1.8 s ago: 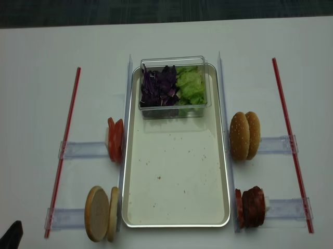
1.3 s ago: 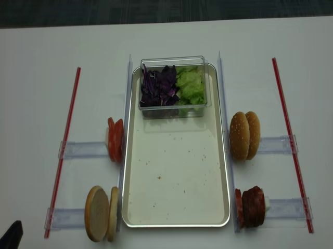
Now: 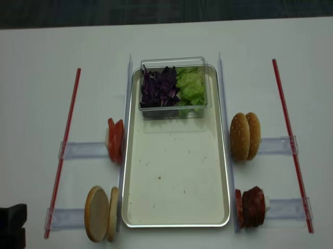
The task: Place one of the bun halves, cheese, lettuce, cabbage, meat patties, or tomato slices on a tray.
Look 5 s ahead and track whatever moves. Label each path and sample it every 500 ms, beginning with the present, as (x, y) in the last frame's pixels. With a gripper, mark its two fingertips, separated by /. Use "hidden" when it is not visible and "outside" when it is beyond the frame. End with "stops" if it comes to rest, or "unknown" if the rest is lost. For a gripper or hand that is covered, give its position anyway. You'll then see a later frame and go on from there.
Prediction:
black robot gripper: (26, 206)/(23, 205) (40, 210)/(37, 210) (54, 215)/(50, 216) (63, 212)/(58, 214) (74, 210)/(62, 214) (79, 210)/(62, 215) (89, 210)/(71, 215) (104, 211)/(85, 213) (118, 211)/(99, 212) (123, 211)/(105, 211) (122, 209)/(105, 209)

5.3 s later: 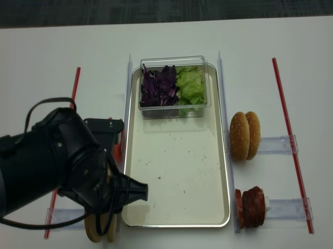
thin pale bun half: (113, 214) (111, 213) (110, 209) (109, 205) (113, 196) (124, 183) (141, 177) (157, 177) (167, 177) (175, 177) (177, 171)
black robot gripper: (121, 209)/(106, 209) (116, 208)/(107, 208) (114, 203)/(107, 203) (113, 199)/(106, 198) (117, 189)/(109, 189) (128, 174)/(121, 174) (142, 168)/(135, 169) (155, 167)/(150, 170) (163, 167)/(158, 170) (170, 167)/(166, 171) (171, 161)/(167, 165)

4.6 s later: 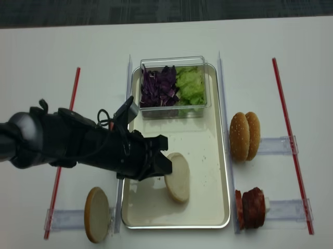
thin pale bun half: (177, 177) (177, 171) (177, 170) (181, 174) (179, 178) stops
black robot gripper: (171, 167)/(167, 171) (171, 161)/(167, 165) (172, 161)/(166, 166) (179, 163)/(162, 174) (181, 164)/(162, 175) (181, 166)/(161, 175) (168, 167)/(149, 173) (153, 168)/(134, 170) (137, 169)/(119, 167) (119, 160)/(98, 157) (102, 152)/(76, 147)

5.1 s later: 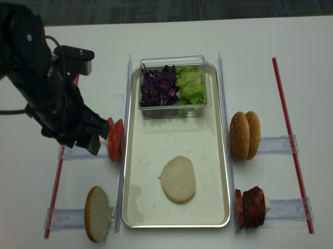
black robot gripper: (97, 149)/(71, 145) (68, 135)/(41, 133) (49, 156)/(28, 159) (43, 186)/(26, 198) (46, 232)/(29, 241) (40, 223)/(15, 225) (33, 214)/(1, 210) (32, 215)/(1, 213) (31, 216)/(1, 216) (28, 217)/(5, 218) (23, 222)/(20, 221)

